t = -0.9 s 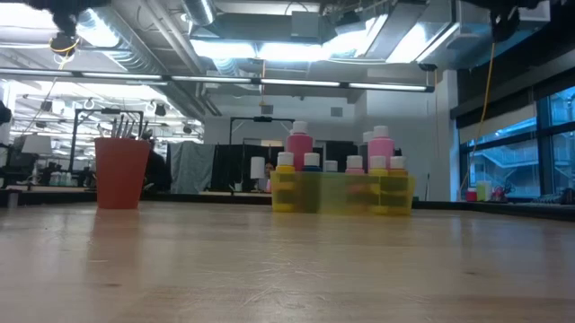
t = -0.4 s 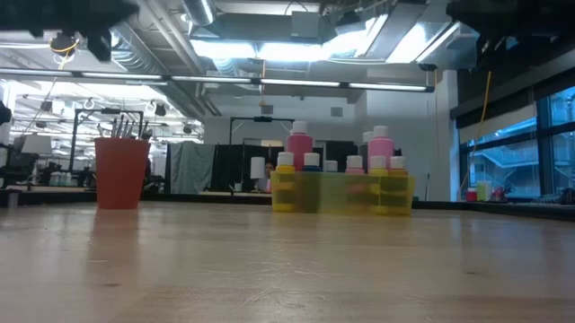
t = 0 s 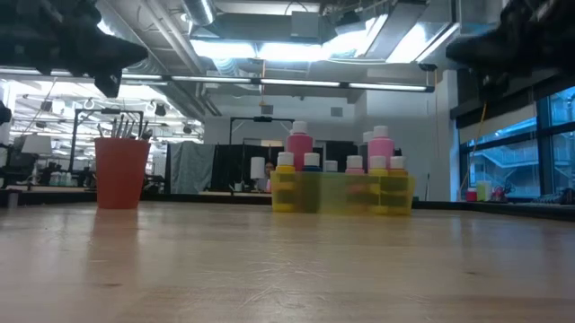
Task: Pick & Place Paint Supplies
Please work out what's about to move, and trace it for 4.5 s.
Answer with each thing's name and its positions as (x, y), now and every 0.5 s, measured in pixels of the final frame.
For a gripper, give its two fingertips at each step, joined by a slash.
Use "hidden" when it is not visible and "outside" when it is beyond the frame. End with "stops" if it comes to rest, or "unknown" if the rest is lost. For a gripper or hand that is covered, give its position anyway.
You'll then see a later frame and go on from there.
robot's left gripper: (146, 53)/(146, 53) (145, 75)/(145, 75) (148, 76)/(148, 76) (151, 82)/(151, 82) stops
robot's right gripper: (445, 48)/(445, 48) (446, 80)/(446, 80) (451, 94)/(451, 94) (463, 97)/(463, 97) (501, 45)/(501, 45) (500, 53)/(499, 53) (503, 52)/(502, 52) outside stops

